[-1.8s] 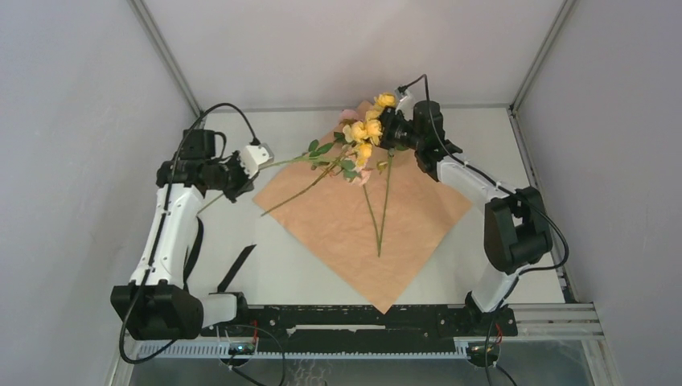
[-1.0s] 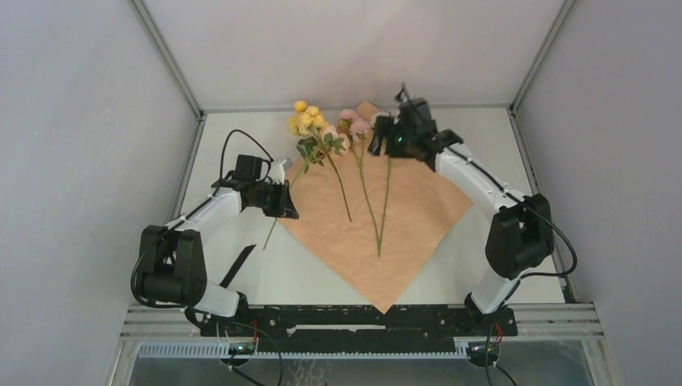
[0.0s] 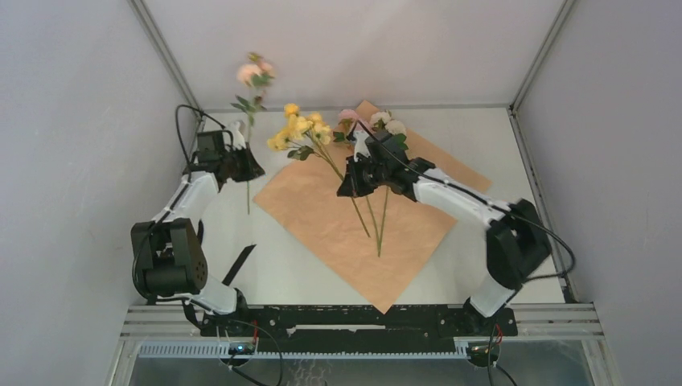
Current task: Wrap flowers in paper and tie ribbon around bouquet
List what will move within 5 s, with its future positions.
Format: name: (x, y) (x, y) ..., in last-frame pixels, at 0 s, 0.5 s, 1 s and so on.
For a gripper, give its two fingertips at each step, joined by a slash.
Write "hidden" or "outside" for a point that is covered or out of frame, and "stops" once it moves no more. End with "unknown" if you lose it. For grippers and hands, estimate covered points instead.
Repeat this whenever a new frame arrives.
yellow flower stem: (318, 154) (345, 149) (360, 150) stops
peach flower stem: (252, 111) (230, 98) (238, 101) (315, 120) (346, 120) (369, 128) (375, 141) stops
robot's left gripper: (265, 172)/(265, 172) (226, 160)/(226, 160) (242, 176)/(242, 176) (303, 193)/(303, 193) (311, 203)/(319, 208) (245, 192)/(266, 193) (246, 200)/(266, 200) (252, 210)/(271, 207) (270, 223)/(289, 216) (244, 200)/(264, 191) (333, 243)/(334, 266)
robot's right gripper: (340, 193)/(340, 193) (373, 170)/(373, 170) (367, 188)/(391, 187) (307, 135)/(324, 135) (309, 143)/(309, 143) (364, 153)/(364, 153) (372, 165)/(387, 162) (400, 208)/(416, 207) (421, 229)/(436, 231) (400, 216)/(414, 216) (379, 229)/(391, 229)

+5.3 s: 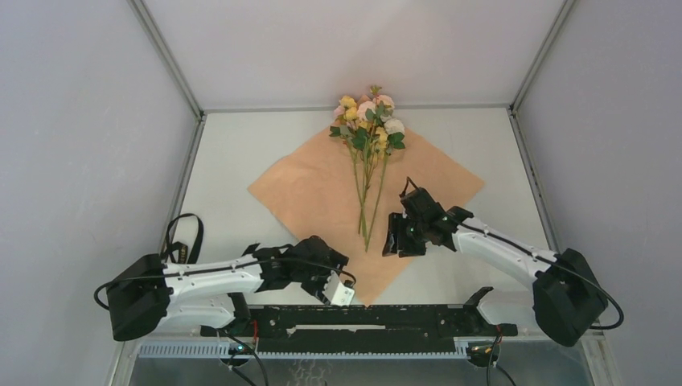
robot's left gripper: (338, 256)/(328, 281) (344, 249)/(335, 272) (342, 248)/(334, 271) (340, 252)/(332, 278) (344, 260)/(334, 290) (352, 261)/(352, 263) (357, 255)/(357, 255) (357, 242)/(357, 242) (356, 220)/(356, 220) stops
robot's right gripper: (385, 254)/(399, 255) (402, 262)/(419, 268) (391, 254)/(403, 262) (381, 270)/(383, 271) (376, 259)/(376, 259) (377, 252)/(377, 252) (392, 214)/(400, 218) (395, 238)/(395, 238) (393, 240)/(393, 240) (406, 217)/(417, 222) (393, 220)/(403, 223)

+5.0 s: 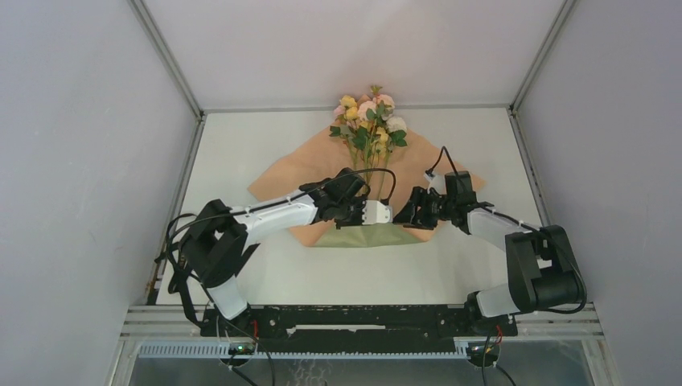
robot's left gripper: (356, 219)/(356, 219) (354, 219)/(354, 219) (358, 216)/(358, 216) (355, 214)/(355, 214) (340, 201)/(344, 213) (353, 231)/(353, 233) (332, 241)/(332, 242) stops
robot's right gripper: (392, 221)/(402, 224) (394, 221)/(402, 224) (395, 217)/(404, 220) (394, 227)/(394, 227) (396, 227)/(396, 227) (396, 229)/(396, 229) (398, 229)/(398, 229) (415, 206)/(421, 208) (367, 234)/(367, 234) (402, 240)/(402, 240) (428, 239)/(428, 239)

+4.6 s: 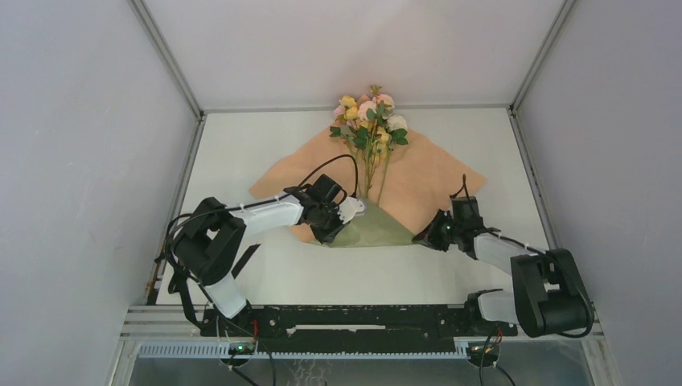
robot's left gripper: (331, 240)/(331, 241) (331, 240)/(331, 241) (330, 240)/(331, 241) (330, 240)/(331, 241) (330, 240)/(331, 241) (329, 240)/(330, 241) (311, 245)/(312, 247) (247, 204)/(264, 208) (242, 189)/(261, 181) (253, 189)/(274, 181) (277, 205)/(287, 199)
robot's right gripper: (413, 240)/(413, 240) (427, 231)/(427, 231) (363, 240)/(363, 240) (407, 245)/(407, 245) (418, 229)/(418, 229) (357, 226)/(357, 226) (362, 236)/(362, 236) stops

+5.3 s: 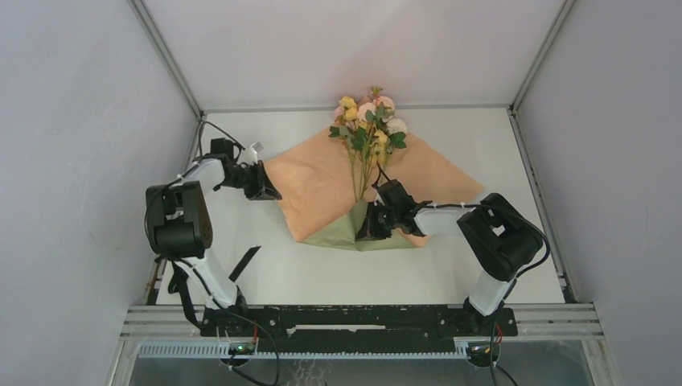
orange and green wrapping paper: (367, 186) (365, 188) (377, 186) (384, 185) stops
robot's left gripper: (282, 197)/(282, 197) (288, 193)/(288, 193) (325, 189)/(325, 189) (361, 169)/(361, 169) (367, 176)/(367, 176) (375, 182)/(375, 182) (389, 188)/(389, 188) (386, 195)/(386, 195) stops
robot's right gripper: (356, 239)/(356, 239) (341, 232)/(341, 232) (343, 233)/(343, 233) (344, 235)/(344, 235) (353, 229)/(353, 229) (377, 242)/(377, 242) (377, 241)/(377, 241) (373, 234)/(385, 239) (368, 247)/(368, 247) (370, 247)/(370, 247) (365, 242)/(373, 247)

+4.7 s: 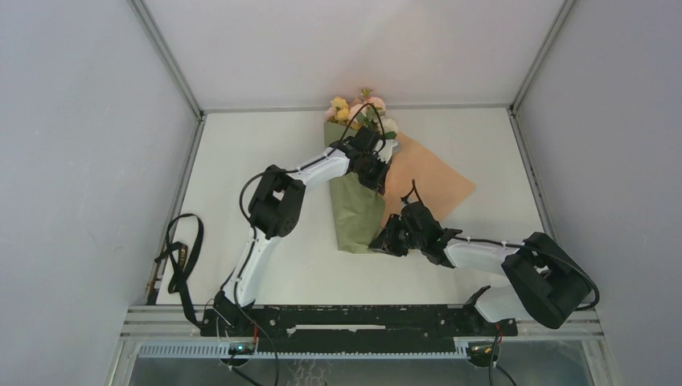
robot's left gripper: (384, 193)/(384, 193) (384, 193)/(384, 193) (384, 193)/(384, 193) (384, 193)/(384, 193) (373, 161)/(383, 170) (359, 244)/(359, 244) (356, 265)/(356, 265) (363, 245)/(363, 245) (367, 246)/(367, 246) (370, 246)/(370, 249) (371, 244)/(371, 251)
robot's right gripper: (370, 246)/(373, 248) (368, 242)/(373, 246) (369, 228)/(379, 238) (360, 238)/(360, 238) (367, 243)/(367, 243) (370, 243)/(370, 243) (372, 243)/(372, 243) (372, 244)/(372, 244) (379, 239)/(386, 244) (404, 244)/(417, 256) (409, 244)/(409, 244)

